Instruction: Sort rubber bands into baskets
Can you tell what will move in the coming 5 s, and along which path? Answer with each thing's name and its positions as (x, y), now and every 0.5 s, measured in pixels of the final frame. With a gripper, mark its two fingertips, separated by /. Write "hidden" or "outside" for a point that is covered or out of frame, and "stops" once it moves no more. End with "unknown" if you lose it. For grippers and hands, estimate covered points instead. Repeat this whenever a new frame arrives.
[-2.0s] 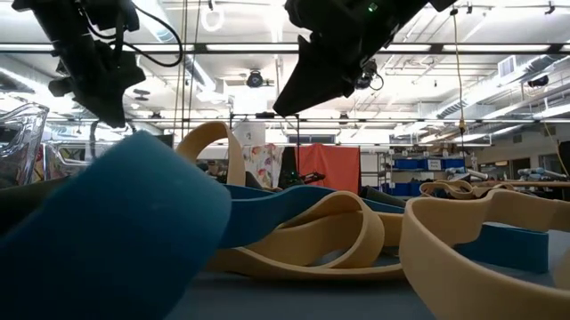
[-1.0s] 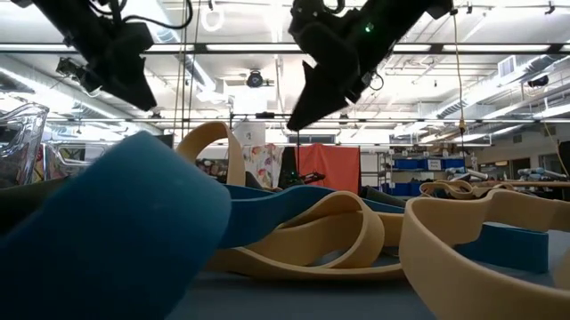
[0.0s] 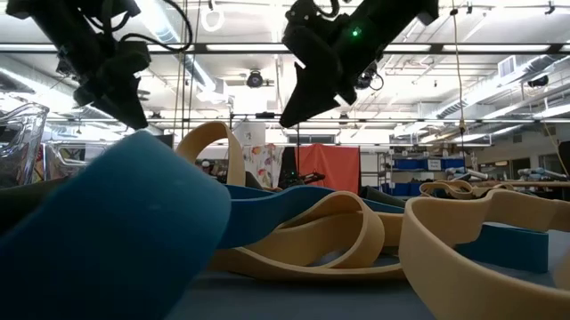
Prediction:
blue rubber band: (298, 213) (298, 213) (298, 213) (298, 213) (298, 213) (297, 202) (292, 168) (283, 127) (283, 121) (275, 123) (261, 123)
blue rubber band: (116, 233) (116, 233) (116, 233) (116, 233) (116, 233) (121, 240) (136, 251) (153, 253) stops
long tan rubber band: (298, 244) (298, 244) (298, 244) (298, 244) (298, 244) (298, 243) (294, 241) (288, 240) stops
robot's left gripper: (140, 129)/(146, 127) (178, 131)/(179, 127) (193, 85)/(188, 74) (193, 87)/(180, 71) (193, 101)/(180, 86) (194, 99)/(181, 84) (198, 97)/(186, 81) (232, 111)/(231, 97) (242, 108)/(240, 73) (249, 114)/(258, 89) (255, 101)/(255, 100)
robot's right gripper: (282, 124)/(284, 125) (240, 113)/(241, 116) (282, 100)/(277, 109) (278, 145)/(271, 154) (288, 199)/(282, 200) (288, 218)/(287, 218) (254, 102)/(254, 102) (271, 64)/(271, 64) (274, 76)/(275, 76) stops

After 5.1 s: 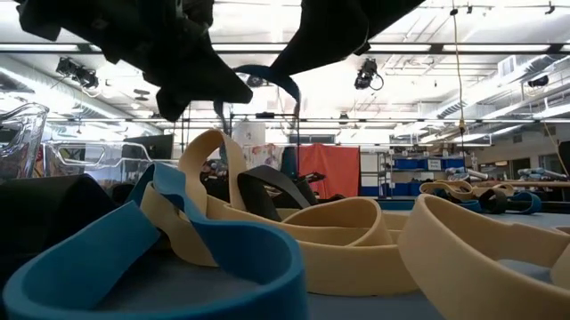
blue rubber band: (258, 123) (208, 120) (166, 136) (130, 153) (116, 167) (118, 189) stops
robot's left gripper: (250, 98)/(251, 96) (201, 93)/(201, 93) (146, 116)/(147, 116) (111, 138)/(111, 138) (109, 138)/(116, 139) (146, 125)/(154, 122) (183, 77)/(185, 68) (173, 76)/(166, 62) (173, 89)/(166, 77) (175, 90)/(168, 79) (177, 91)/(171, 80)
robot's right gripper: (272, 77)/(274, 77) (263, 80)/(270, 82) (261, 83)/(268, 86) (260, 83)/(267, 87) (255, 80)/(263, 88) (208, 125)/(216, 139) (199, 65)/(206, 95) (190, 148)/(207, 176) (178, 175)/(209, 213) (174, 174)/(209, 216) (167, 159)/(200, 206)

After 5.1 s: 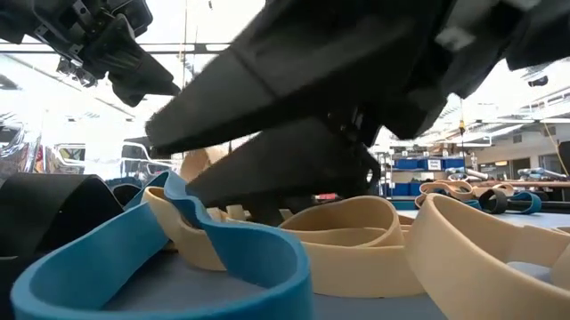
blue rubber band: (162, 254) (173, 256) (180, 249) (187, 242) (205, 246) (223, 250) (240, 254) stops
curled tan rubber band: (210, 191) (207, 208) stops
robot's left gripper: (178, 91)/(172, 80) (180, 86)/(174, 75) (180, 86)/(174, 75) (179, 88)/(173, 76) (179, 88)/(173, 77) (176, 92)/(171, 81) (177, 91)/(171, 80) (177, 91)/(171, 80) (178, 86)/(173, 75) (169, 45)/(163, 31) (170, 49)/(164, 36)
robot's right gripper: (160, 152)/(197, 202) (183, 191)/(217, 214) (169, 242)/(193, 250) (165, 170)/(191, 189) (161, 163)/(162, 164) (155, 157)/(186, 180) (182, 186)/(191, 191) (186, 187)/(187, 188) (221, 124)/(221, 124) (322, 52)/(322, 52) (364, 78)/(364, 78)

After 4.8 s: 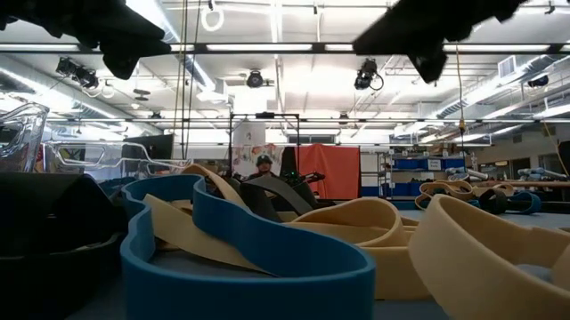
robot's left gripper: (170, 49)/(164, 35) (170, 49)/(165, 36) (169, 51)/(164, 39) (171, 64)/(167, 51) (187, 106)/(182, 96) (188, 107)/(179, 96) (182, 135)/(170, 125) (202, 124)/(182, 114) (193, 151)/(163, 145) (195, 201)/(181, 204) (176, 210)/(175, 210)
robot's right gripper: (356, 54)/(356, 54) (363, 83)/(363, 84) outside (381, 111)/(381, 112) (381, 110)/(381, 110) (360, 163)/(360, 163) (354, 140)/(354, 141) (349, 139)/(349, 140) (352, 142)/(352, 143) (346, 127)/(346, 128) (341, 135)/(341, 136)

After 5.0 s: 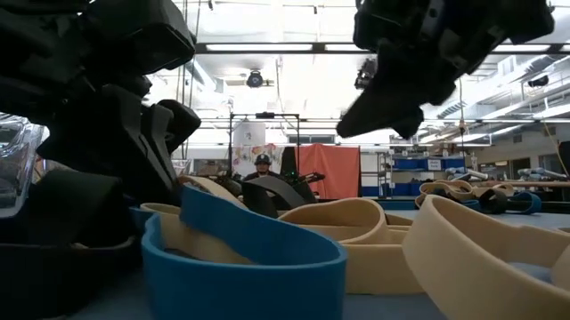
blue rubber band: (237, 254) (162, 169) (175, 120) (160, 133) (145, 145) (132, 149) (114, 179) (107, 190) stops
tan rubber band: (499, 263) (499, 263) (499, 263) (499, 263) (499, 263) (499, 263) (499, 263) (499, 263) (505, 265) (514, 268) (494, 253)
robot's left gripper: (176, 210)/(175, 210) (172, 90)/(169, 88) (188, 78)/(188, 77) (164, 95)/(165, 95) (130, 114)/(131, 115) (101, 130)/(102, 131) (106, 116)/(119, 123) (169, 82)/(178, 75) (215, 68)/(218, 54) (221, 72)/(222, 61) (227, 87)/(227, 75)
robot's right gripper: (341, 135)/(341, 136) (352, 134)/(352, 136) (352, 134)/(352, 135) (366, 131)/(366, 133) (391, 123)/(388, 131) (423, 120)/(409, 140) (529, 147)/(481, 171) outside/(554, 198) outside/(553, 199) outside (487, 135)/(483, 137)

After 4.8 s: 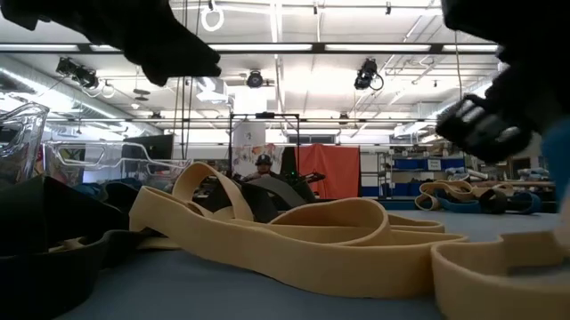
blue rubber band: (560, 164) (407, 148) (330, 133) (286, 120) (258, 111) (219, 117) (181, 122) (160, 143) (139, 163) (118, 184) (117, 185)
tan rubber band: (512, 271) (468, 227) (494, 241) (521, 258) stops
robot's left gripper: (221, 74)/(220, 62) (250, 79)/(249, 61) (262, 109)/(262, 94) (268, 118)/(273, 104) (269, 112)/(269, 111) (237, 99)/(237, 99) (199, 94)/(199, 94) (157, 118)/(157, 118) (118, 136)/(124, 137) (140, 137)/(153, 135) (177, 113)/(186, 109)
robot's right gripper: outside (337, 125)/(337, 126) (279, 83)/(279, 84) (267, 62)/(267, 63) (268, 64)/(270, 71) (317, 146)/(323, 155) (319, 147)/(325, 155) (319, 147)/(325, 155) (319, 158)/(325, 165) (308, 130)/(315, 136) (366, 174)/(373, 175)

